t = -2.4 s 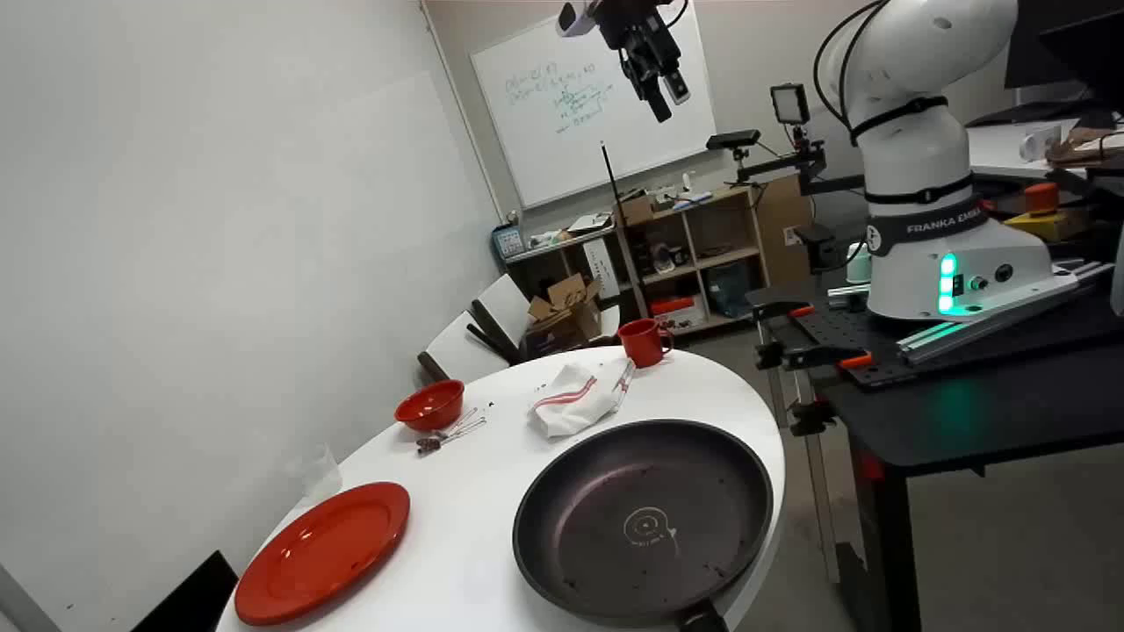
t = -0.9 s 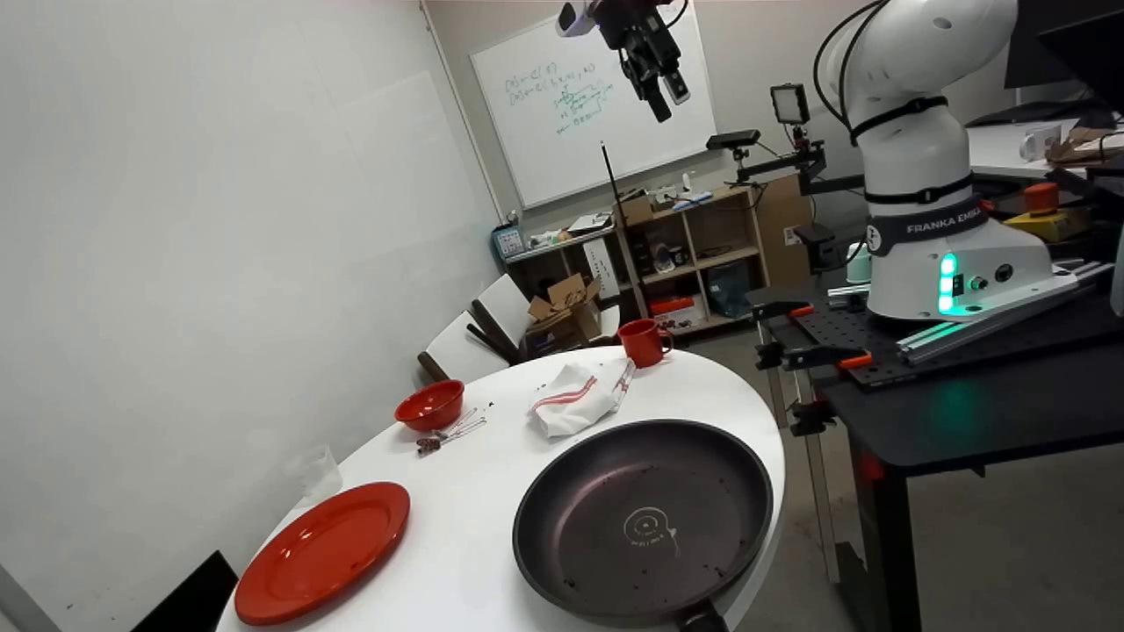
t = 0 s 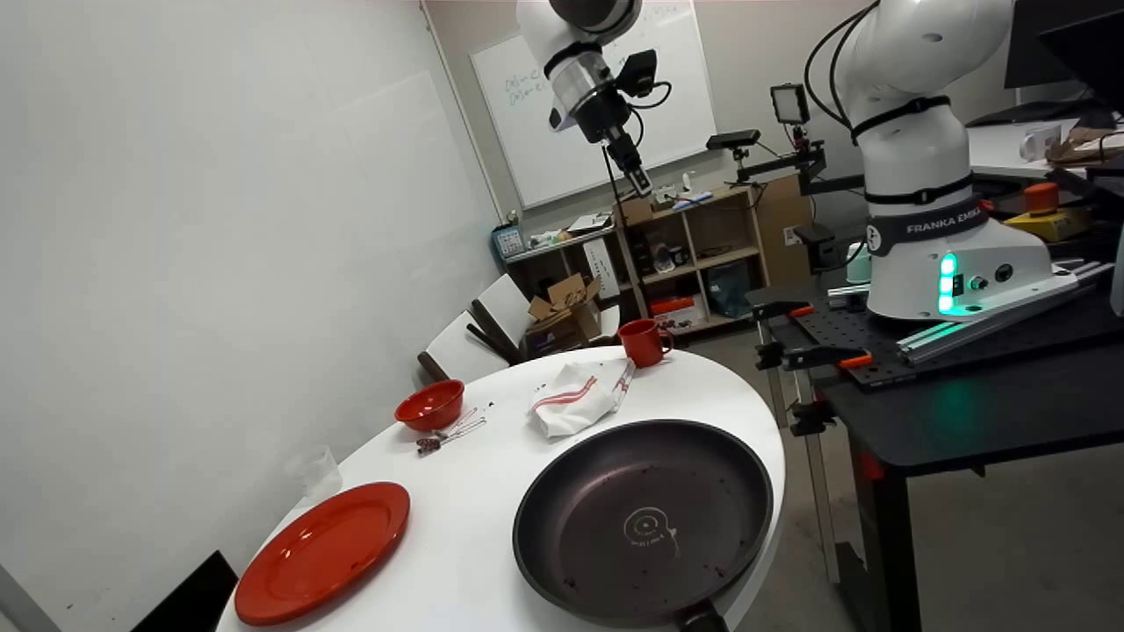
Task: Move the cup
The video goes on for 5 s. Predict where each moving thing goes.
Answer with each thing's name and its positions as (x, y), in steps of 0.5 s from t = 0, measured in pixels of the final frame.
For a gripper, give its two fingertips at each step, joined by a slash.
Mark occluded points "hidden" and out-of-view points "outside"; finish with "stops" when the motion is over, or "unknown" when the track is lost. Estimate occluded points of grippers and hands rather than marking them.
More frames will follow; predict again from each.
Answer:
gripper: (645, 196)/(647, 193) (637, 238)/(630, 242) (630, 274)/(618, 283) (630, 278)/(617, 289) (631, 282)/(618, 293) (644, 292)/(630, 305) (665, 306)/(652, 320) (676, 315)/(662, 330) (667, 325)/(653, 341) (668, 329)/(654, 345) (669, 335)/(659, 345)

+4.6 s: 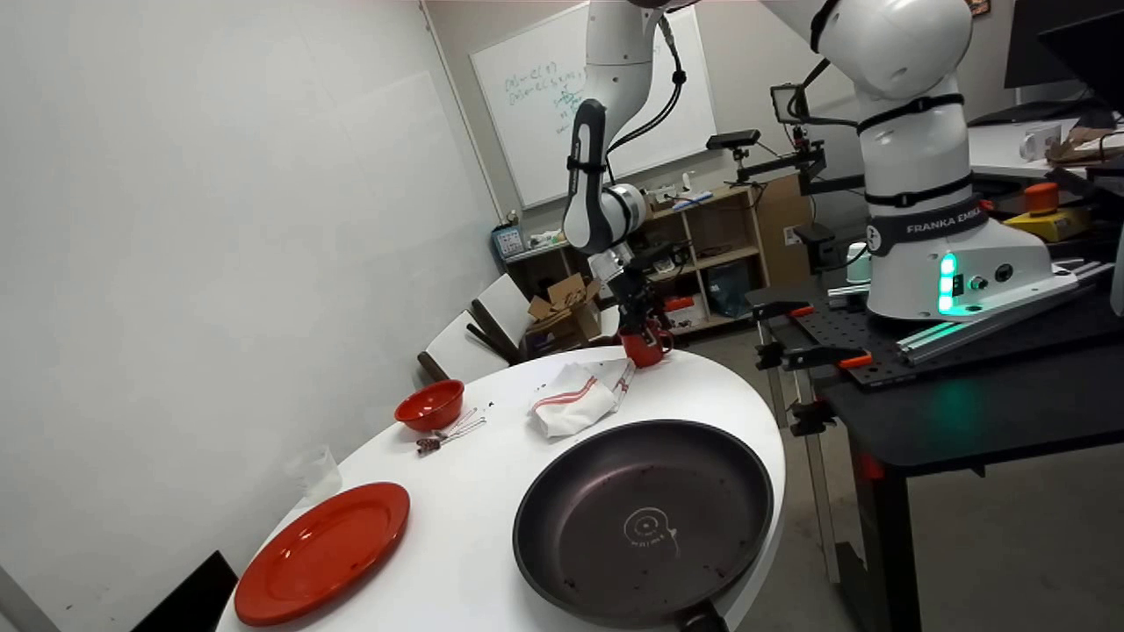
red mug: (643, 342) (641, 344) (638, 342) (630, 338) (620, 322) (606, 303) (588, 284) (570, 273) (552, 280) (538, 287) (538, 290)
gripper: (668, 329)/(654, 345) (669, 336)/(661, 345) (665, 340)/(663, 343) (660, 340)/(657, 342) (649, 326)/(646, 328) (639, 303)/(637, 305) (626, 277)/(624, 279) (597, 263)/(595, 266) (577, 270)/(575, 272) (565, 280)/(563, 282) (565, 281)/(562, 283)

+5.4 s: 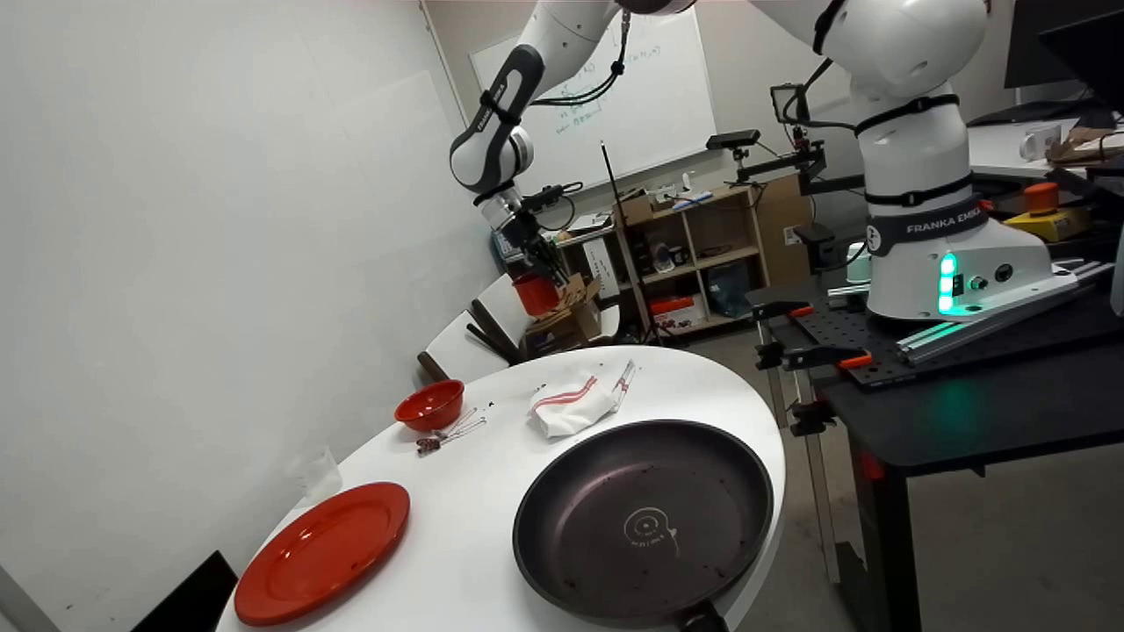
red mug: (539, 293) (533, 310) (529, 321) (527, 334) (532, 344) (535, 351) (539, 359) stops
gripper: (567, 284)/(565, 287) (561, 301)/(559, 304) (555, 315)/(553, 317) (553, 328)/(551, 331) (558, 338)/(556, 341) (562, 344)/(560, 346) (564, 349)/(562, 352) (566, 353)/(564, 356) (566, 349)/(559, 357) (565, 341)/(552, 357) (559, 336)/(545, 352)

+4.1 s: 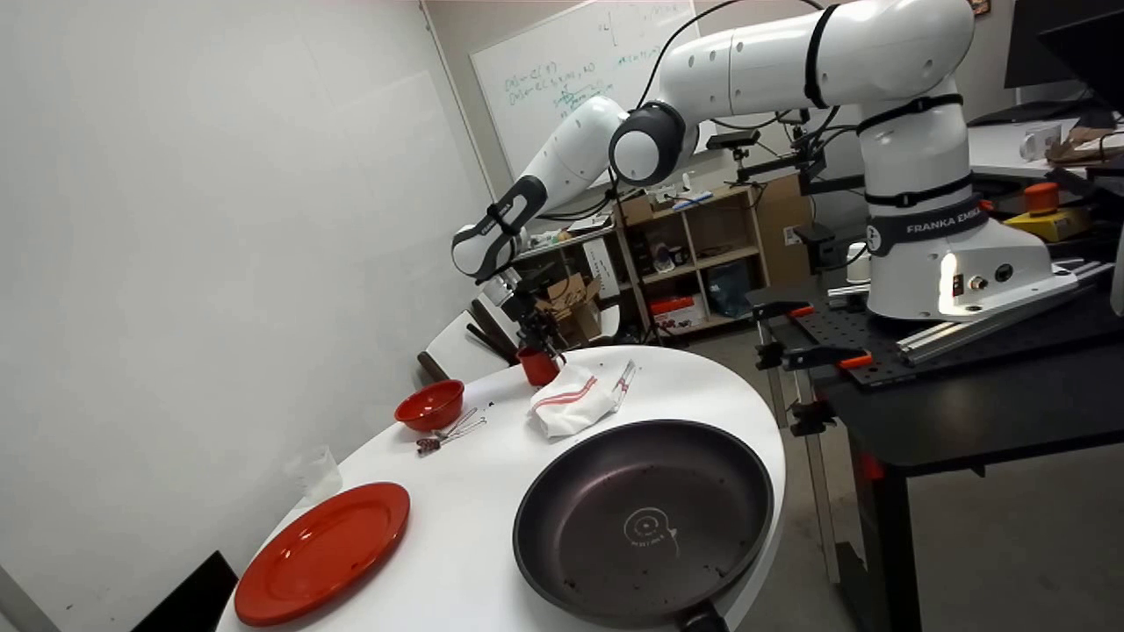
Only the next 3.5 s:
gripper: (566, 347)/(558, 357) (565, 341)/(552, 357) (554, 332)/(540, 348) (539, 320)/(524, 335) (542, 319)/(528, 334) (548, 317)/(534, 332) (561, 315)/(544, 330) (593, 319)/(572, 331)

